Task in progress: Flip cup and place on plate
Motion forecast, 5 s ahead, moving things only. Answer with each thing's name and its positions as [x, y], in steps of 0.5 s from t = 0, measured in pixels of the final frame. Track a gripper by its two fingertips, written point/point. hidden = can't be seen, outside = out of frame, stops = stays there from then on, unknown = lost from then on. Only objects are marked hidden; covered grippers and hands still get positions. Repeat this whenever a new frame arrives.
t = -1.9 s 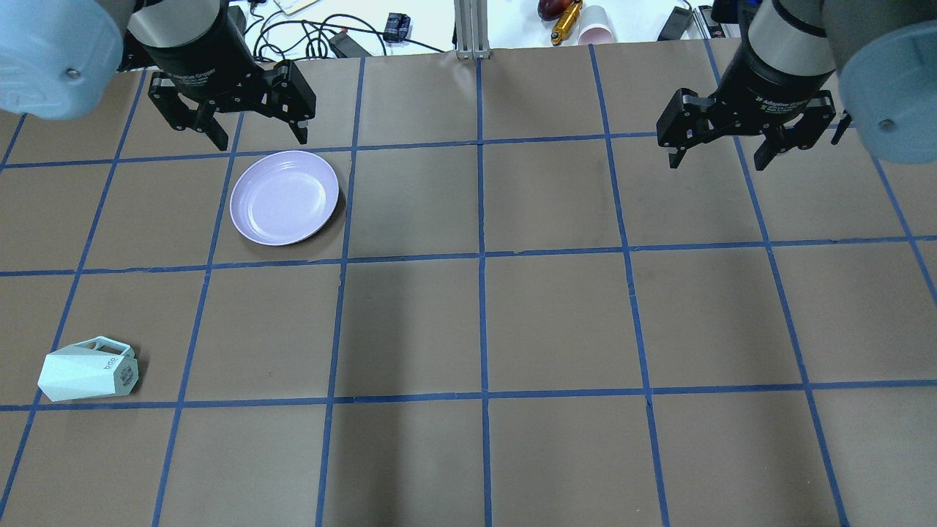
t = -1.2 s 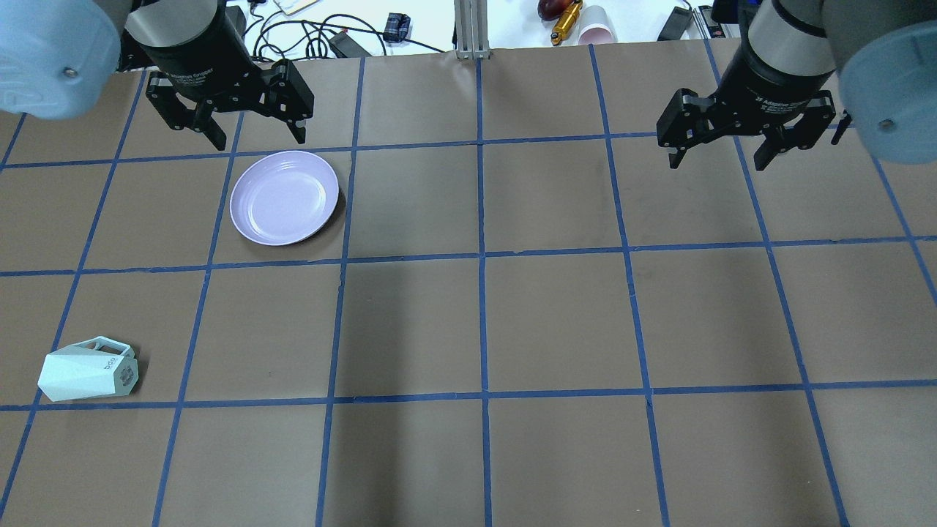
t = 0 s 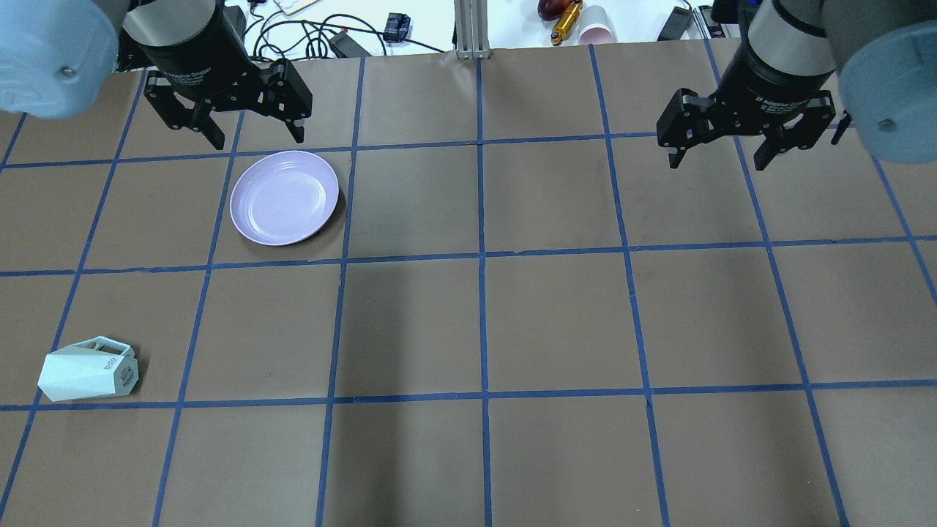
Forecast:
left gripper: [220, 149]/[300, 142] [179, 145]/[260, 138] [142, 146]/[224, 142] [113, 146]/[192, 146] [63, 170]/[111, 171] [13, 195]/[28, 197] outside outside outside outside outside

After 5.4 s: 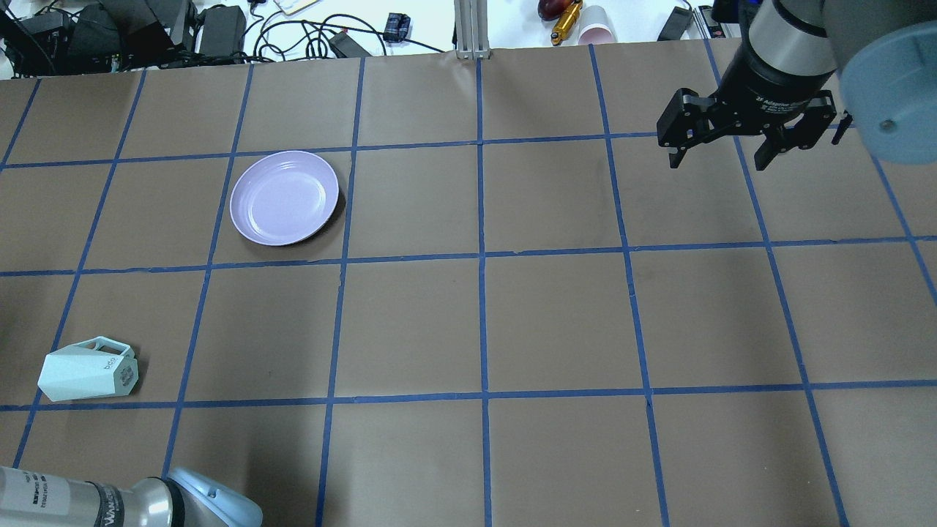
left gripper: outside outside [33, 372]/[35, 357] [39, 372]/[41, 357] [46, 373]/[47, 357] [53, 373]/[53, 357] [64, 373]/[64, 357] [75, 373]/[75, 357] [85, 372]/[85, 359] [94, 369]/[95, 361] [95, 367]/[97, 359]

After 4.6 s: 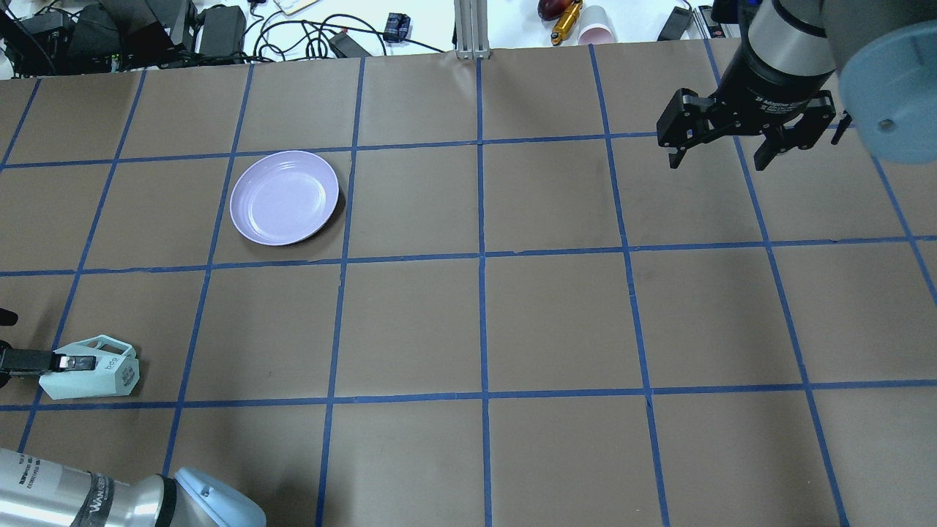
mint green faceted cup: [89, 369] [91, 366] [90, 364] [84, 351] [78, 342] [83, 317] [90, 288] [107, 258] [146, 225] [186, 198] [211, 182]
left gripper: [95, 369]/[97, 362] [95, 366]/[97, 359] [95, 364]/[96, 357] [88, 355]/[90, 347] [84, 347]/[86, 339] [93, 319]/[95, 312] [104, 288]/[108, 281] [126, 256]/[132, 249] [170, 224]/[178, 217] [212, 199]/[223, 192] [235, 187]/[248, 181]

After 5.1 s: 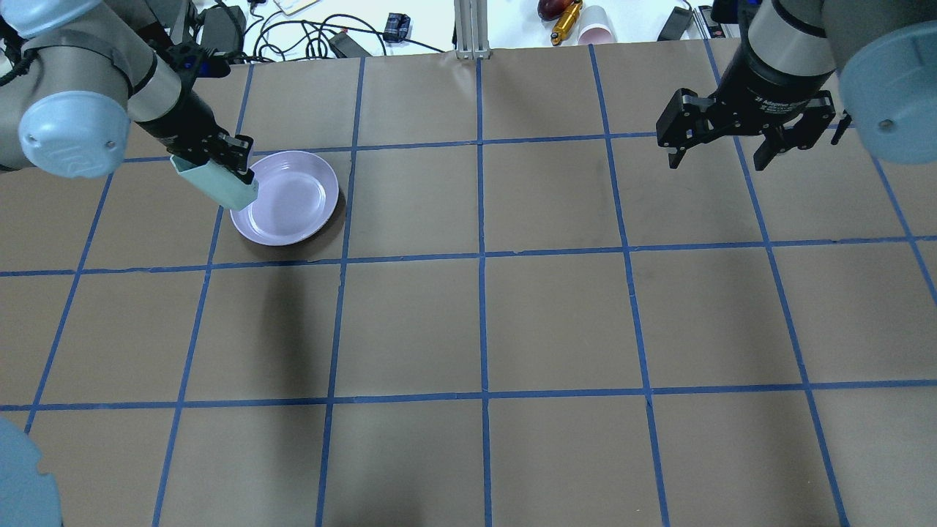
mint green faceted cup: [217, 179] [237, 183] [258, 187] [272, 195] stops
left gripper: [240, 184]/[253, 179] [258, 189]/[271, 184] [275, 193]/[289, 189] [288, 201]/[299, 198] [290, 205]/[302, 204] [286, 205]/[304, 206] [271, 201]/[311, 210] [250, 185]/[323, 204] [238, 179]/[304, 197] [212, 161]/[283, 173] [200, 157]/[278, 163]

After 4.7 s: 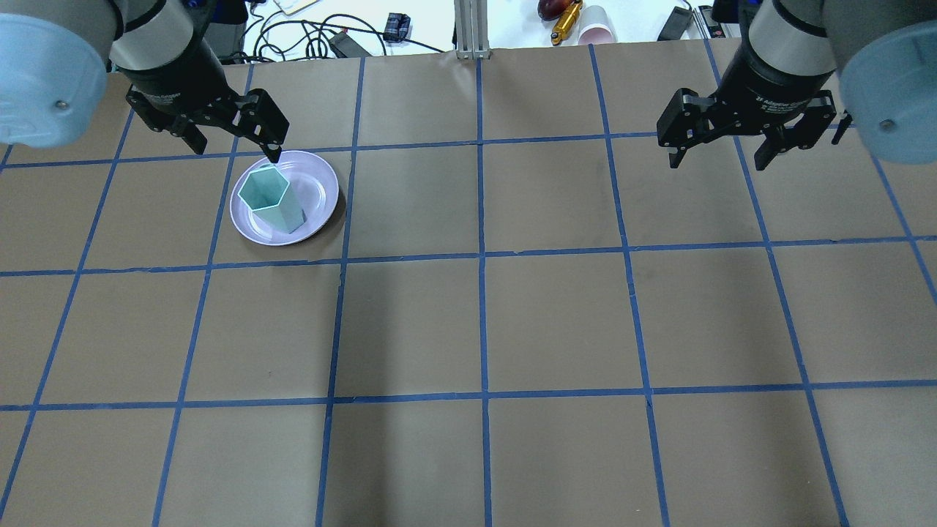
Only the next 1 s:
left gripper: [199, 151]/[275, 160] [201, 161]/[280, 165] [203, 172]/[285, 170]

